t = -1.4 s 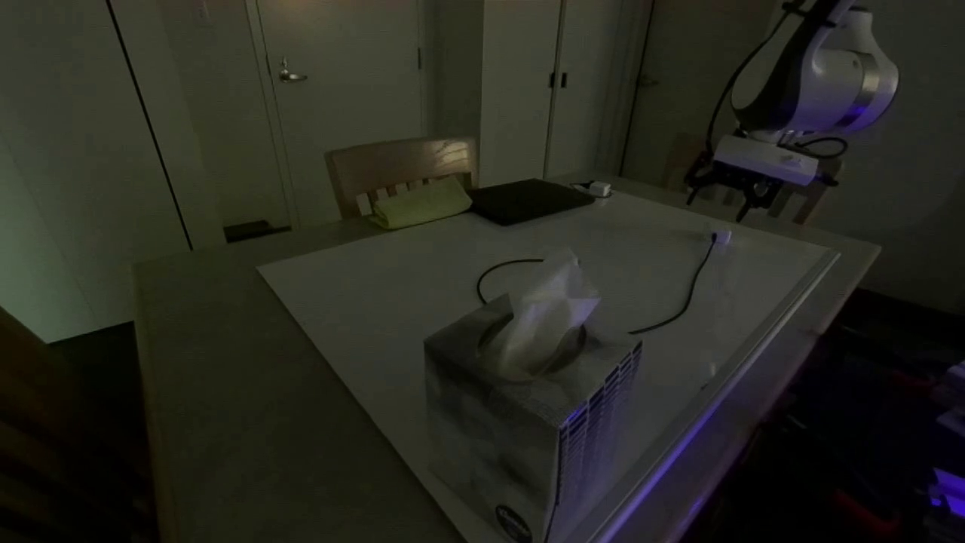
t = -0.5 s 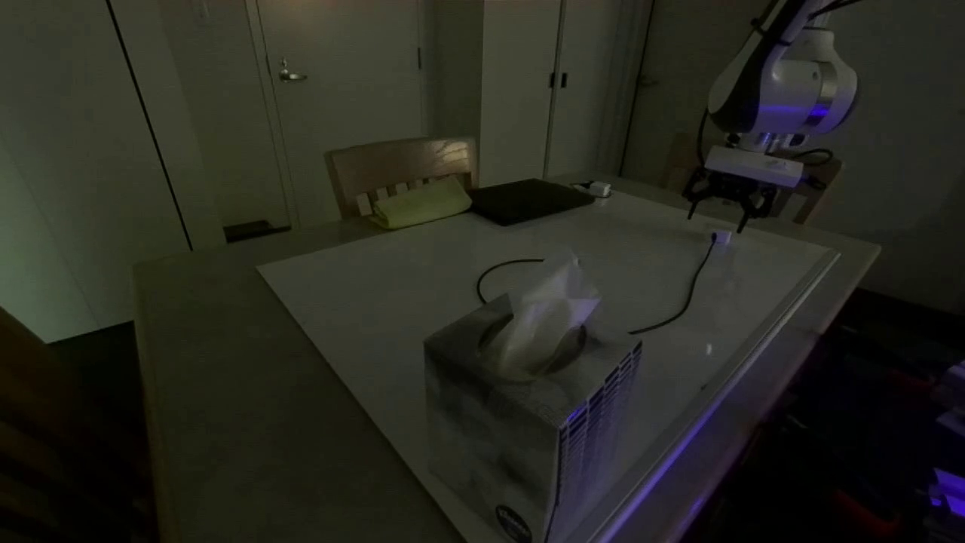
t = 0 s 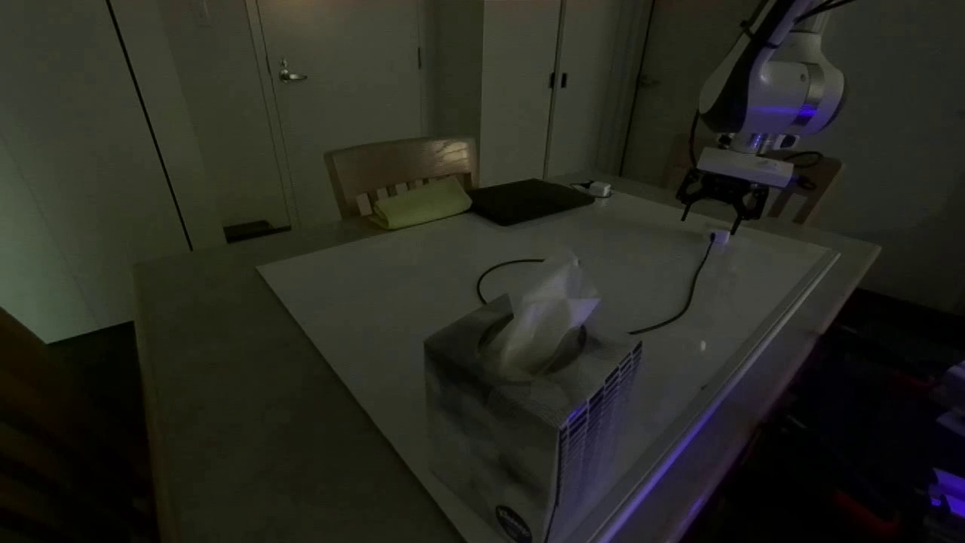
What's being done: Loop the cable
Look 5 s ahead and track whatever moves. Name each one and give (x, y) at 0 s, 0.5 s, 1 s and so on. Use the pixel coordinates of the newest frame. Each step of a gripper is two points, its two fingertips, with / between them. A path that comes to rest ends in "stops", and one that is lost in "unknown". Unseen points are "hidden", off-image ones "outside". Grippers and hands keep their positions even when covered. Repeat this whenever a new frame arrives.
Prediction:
black cable with white charger: (633, 291) (631, 292) (628, 292) (626, 294) (624, 294) (618, 295) (611, 297) (609, 295) (607, 292) (603, 291) (599, 290)
gripper: (731, 231)/(686, 220) (728, 236)/(690, 225) (718, 237)/(693, 230) (706, 237)/(680, 231) (709, 237)/(683, 231) (661, 232)/(636, 229) (649, 230)/(625, 228) (646, 227)/(624, 227) (644, 222)/(623, 225) (622, 224)/(603, 229) (614, 215)/(597, 221)

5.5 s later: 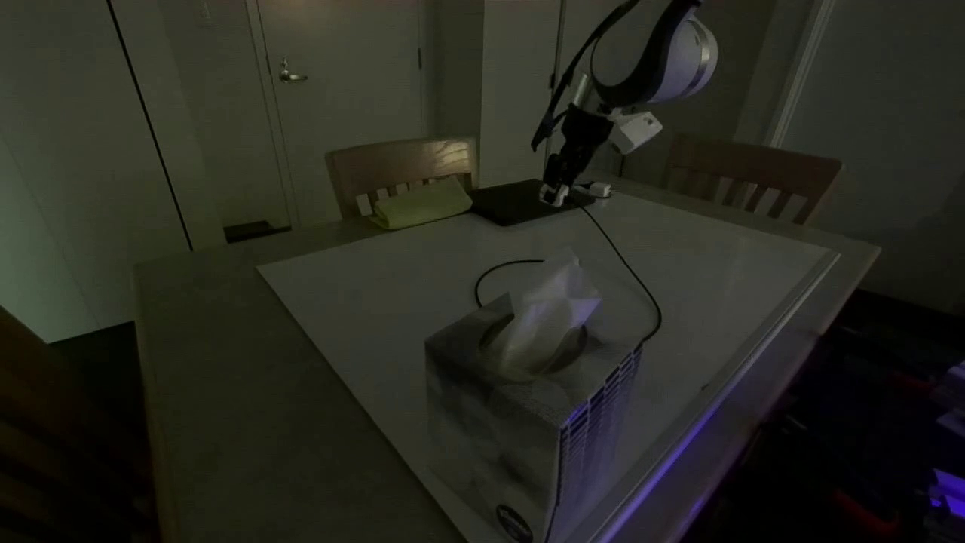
black cable with white charger: (574, 279) (568, 276) (561, 276) (561, 276) (561, 278) (560, 280) (559, 284) (555, 282) (549, 274) (545, 273) (541, 272)
gripper: (560, 192)/(549, 201) (545, 192)/(536, 201) (524, 197)/(524, 209) (523, 199)/(523, 211) (521, 205)/(525, 218) (514, 214)/(527, 228) (504, 219)/(521, 234) (502, 226)/(526, 237) (497, 206)/(520, 218) (488, 208)/(511, 220) (489, 213)/(514, 224)

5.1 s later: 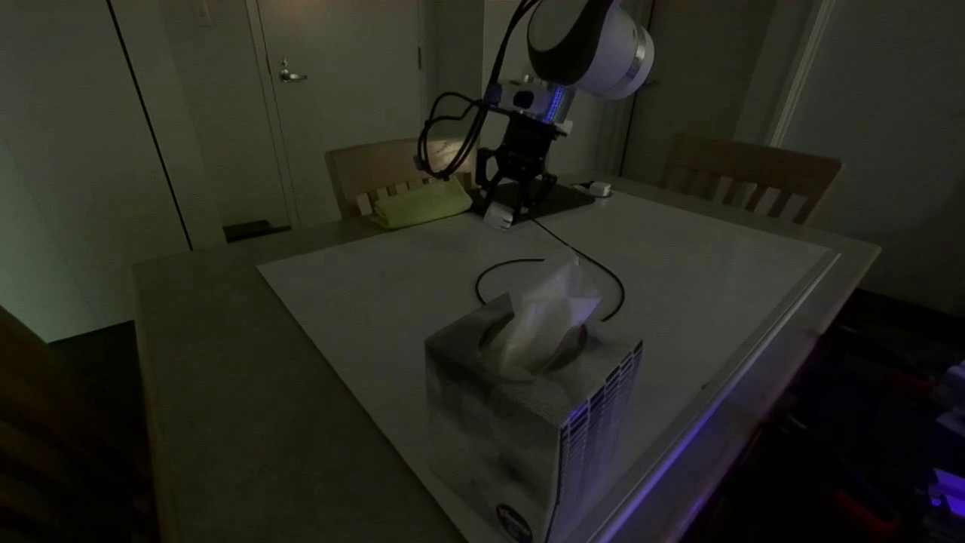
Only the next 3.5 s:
black cable with white charger: (540, 271) (532, 272) (531, 279) (530, 282) (528, 281) (525, 282) stops
gripper: (485, 213)/(511, 223) (475, 216)/(501, 223) (454, 242)/(482, 244) (476, 266)/(504, 262) (457, 253)/(488, 253) (452, 268)/(484, 269) (433, 267)/(463, 273) (432, 266)/(462, 273)

